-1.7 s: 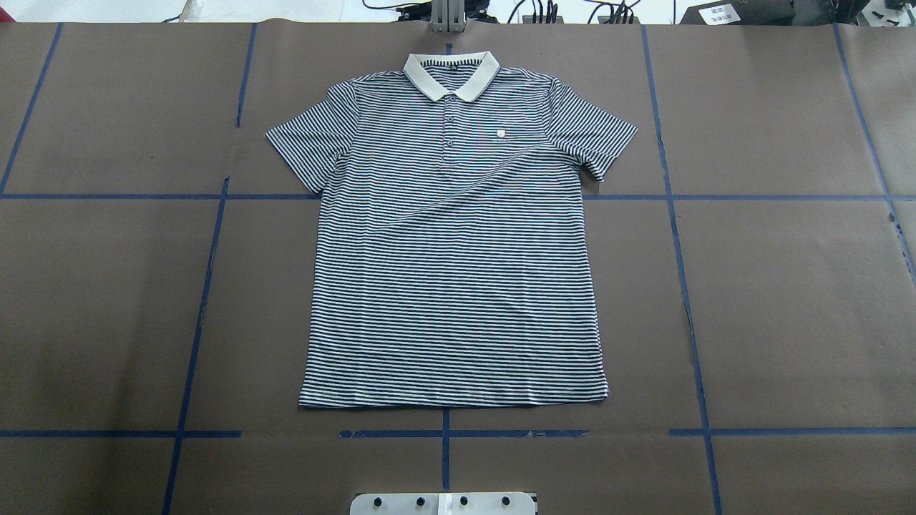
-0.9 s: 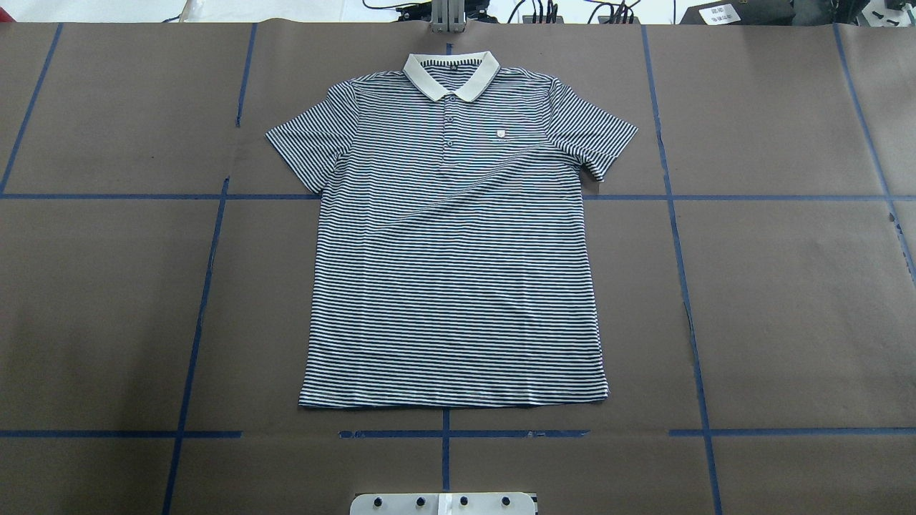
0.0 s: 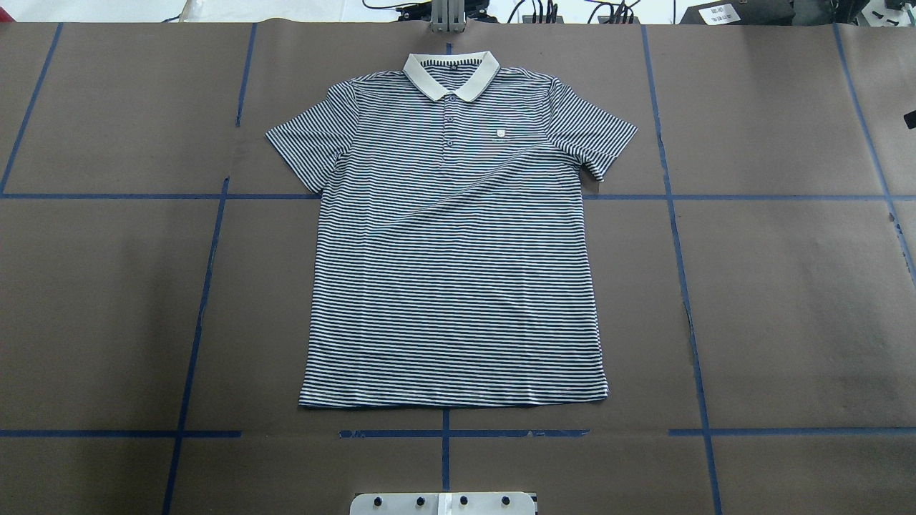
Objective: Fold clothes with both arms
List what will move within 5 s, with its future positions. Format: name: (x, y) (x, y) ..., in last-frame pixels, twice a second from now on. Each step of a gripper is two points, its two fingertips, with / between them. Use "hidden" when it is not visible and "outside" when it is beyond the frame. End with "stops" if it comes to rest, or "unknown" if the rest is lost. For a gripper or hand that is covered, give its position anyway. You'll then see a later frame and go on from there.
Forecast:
robot's right gripper: (904, 121)/outside (752, 93)/(798, 84) (637, 96)/(676, 98) (614, 122)/(645, 124) (619, 126)/(648, 128) (616, 128)/(643, 130) (620, 130)/(641, 131) (618, 120)/(619, 120) (552, 110)/(553, 110) (521, 122)/(521, 122) (513, 122)/(514, 122)

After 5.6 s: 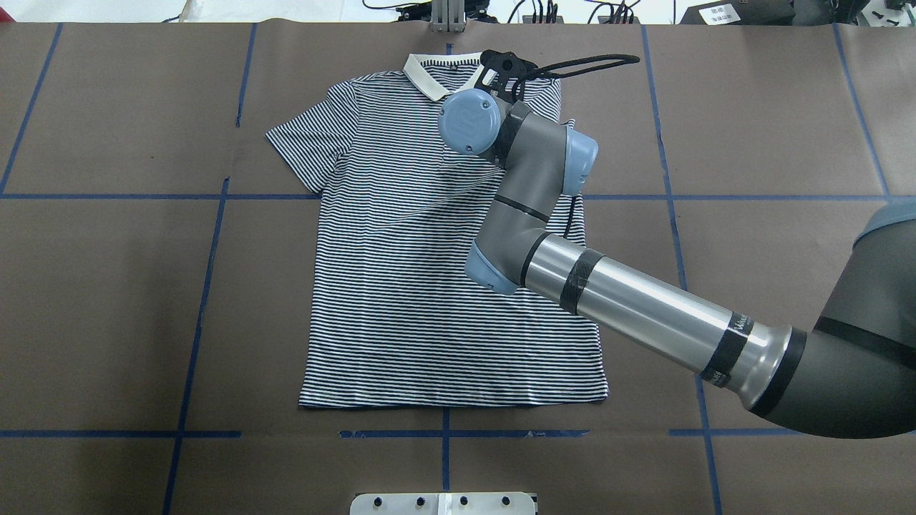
robot's right gripper: (494, 119)/(511, 124) (477, 95)/(524, 106) (525, 81)/(568, 91) (544, 89)/(579, 97) (551, 102)/(584, 110) (553, 115)/(576, 120) (570, 123)/(571, 123) (557, 133)/(558, 133) (541, 146)/(542, 147) (517, 157)/(544, 160) (497, 157)/(545, 162)

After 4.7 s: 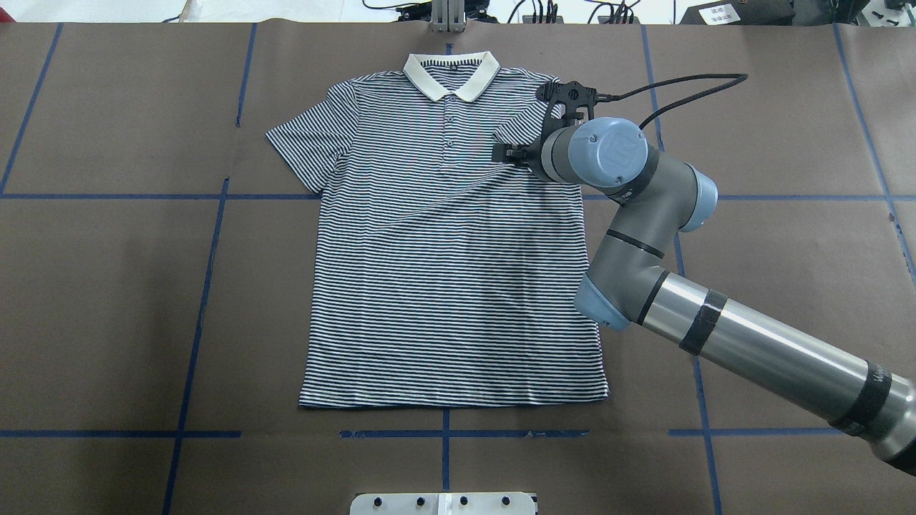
robot's left gripper: outside outside outside (55, 19)/(100, 36) (172, 85)/(214, 89) (239, 127)/(267, 122) (255, 131)/(279, 128) stops
robot's right gripper: (506, 157)/(549, 161) (503, 153)/(555, 153) (592, 82)/(647, 74) (765, 38)/(812, 22) (858, 59)/(901, 43) (866, 66)/(909, 50) (871, 69)/(914, 54) stops

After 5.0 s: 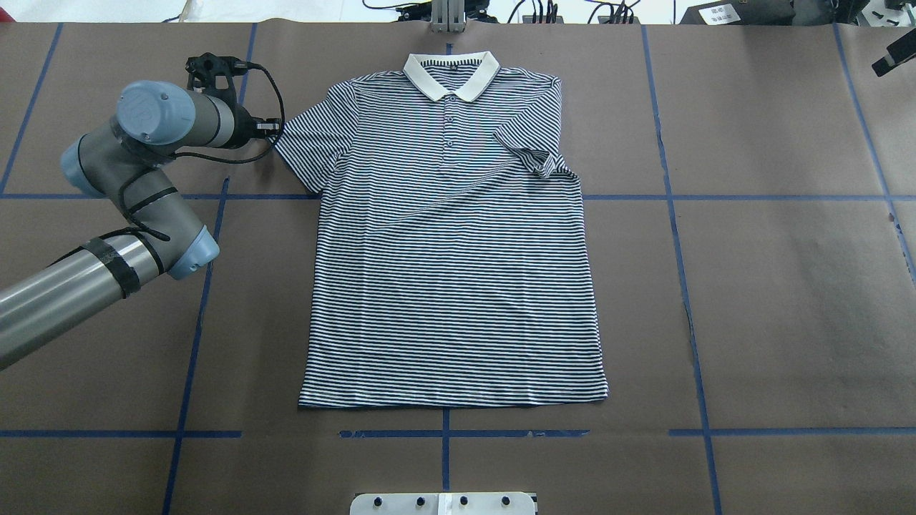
robot's left gripper: (260, 133)/(281, 133) (266, 135)/(282, 135) (282, 130)/(282, 130) (322, 113)/(323, 113) (379, 123)/(380, 123) (392, 128)/(394, 128) (391, 127)/(423, 129) (379, 109)/(429, 118) (332, 131)/(382, 139) (311, 159)/(361, 166) (298, 211)/(347, 220)
robot's right gripper: (877, 72)/outside (879, 74)/outside (881, 77)/outside (881, 77)/outside (881, 76)/outside (880, 75)/outside (876, 71)/outside (860, 64)/(907, 55) (813, 77)/(866, 78) (760, 136)/(815, 139) (721, 252)/(775, 261)

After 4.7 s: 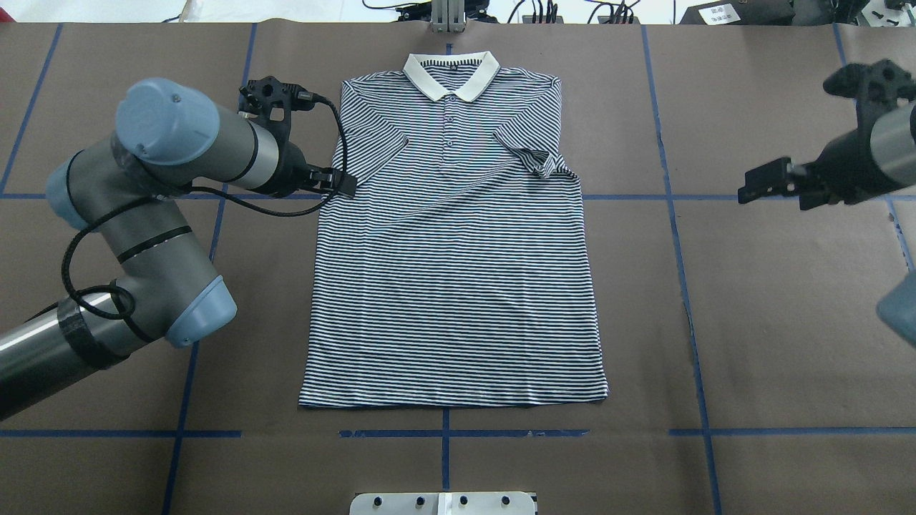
robot's left gripper: (303, 183)/(352, 191) (294, 240)/(344, 247) (299, 313)/(333, 310) (304, 359)/(329, 355) (295, 380)/(321, 376) (294, 389)/(319, 387) (297, 393)/(320, 391) (299, 396)/(320, 394) (300, 397)/(319, 395) (302, 397)/(314, 396) (310, 396)/(311, 396)
robot's right gripper: (742, 191)/(799, 197) (689, 294)/(741, 307) (647, 346)/(692, 362) (629, 347)/(671, 364) (613, 343)/(657, 361) stops

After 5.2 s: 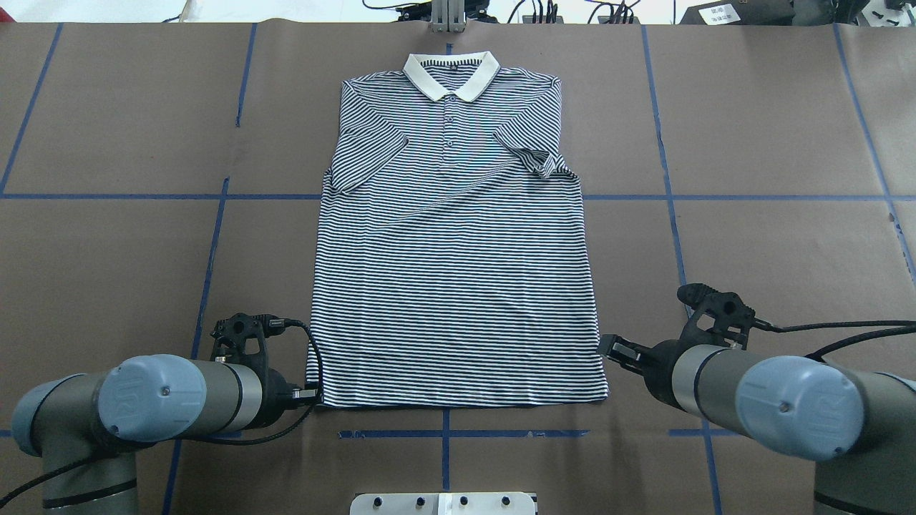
striped polo shirt: (452, 243) (454, 243) (455, 243) (455, 243) (455, 243) (455, 243) (455, 243) (456, 243) (456, 260) (456, 281) (455, 298)
robot's left gripper: (312, 396)/(313, 396) (324, 394)/(324, 394) (333, 393)/(334, 393) (335, 393)/(335, 393) (335, 393)/(335, 393) (335, 392)/(335, 392) (335, 392)/(335, 392) (333, 396)/(333, 396) (293, 434)/(293, 434) (287, 398)/(288, 398) (286, 263)/(287, 263)
robot's right gripper: (599, 350)/(638, 369) (589, 369)/(618, 383) (588, 378)/(617, 391) (589, 381)/(617, 394) (590, 381)/(616, 393) (589, 385)/(615, 396) (601, 390)/(602, 390) (599, 381)/(600, 382) (641, 408)/(643, 409) (647, 385)/(649, 386) (622, 255)/(623, 256)

